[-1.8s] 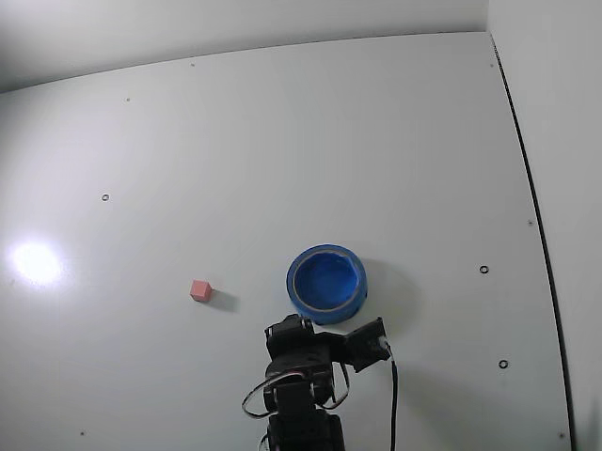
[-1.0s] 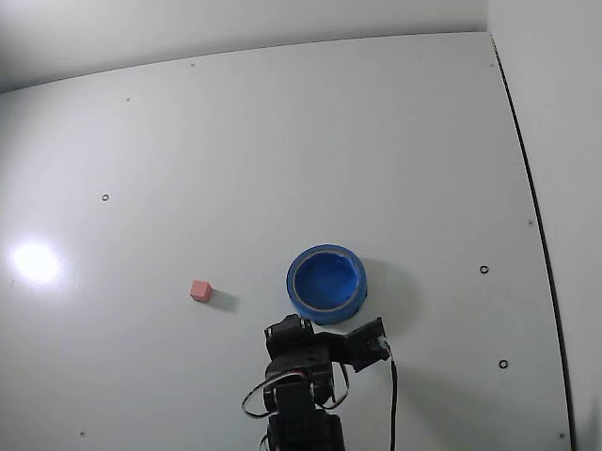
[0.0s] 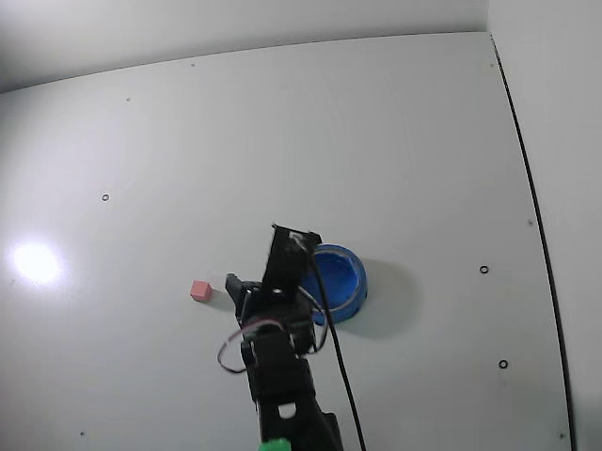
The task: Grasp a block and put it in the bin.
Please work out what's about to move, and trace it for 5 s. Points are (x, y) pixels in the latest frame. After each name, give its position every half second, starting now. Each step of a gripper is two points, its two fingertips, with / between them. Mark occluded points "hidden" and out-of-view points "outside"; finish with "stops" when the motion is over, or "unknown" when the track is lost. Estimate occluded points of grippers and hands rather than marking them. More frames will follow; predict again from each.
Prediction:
gripper: (273, 270)/(250, 309) (220, 256)/(205, 301) (205, 270)/(194, 315) (197, 269)/(187, 314) (200, 273)/(190, 317) (210, 287)/(200, 331) (205, 280)/(196, 324) (206, 281)/(197, 324) (216, 273)/(205, 316) (228, 275)/(215, 317) (235, 286)/(222, 328)

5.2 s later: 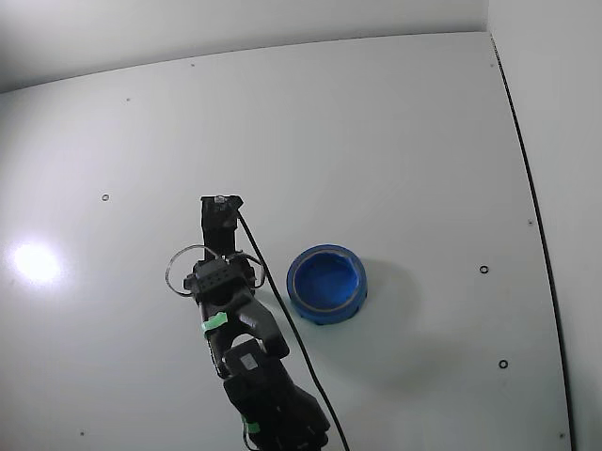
gripper: (235, 285)/(222, 326) (235, 285)/(232, 296) (242, 250)/(234, 259) (305, 260)/(295, 268) (330, 237)/(319, 243) (333, 247)/(320, 255) (330, 228)/(327, 229) (324, 226)/(320, 225) (333, 300)/(333, 300) (327, 327)/(327, 327) (327, 326)/(326, 326)

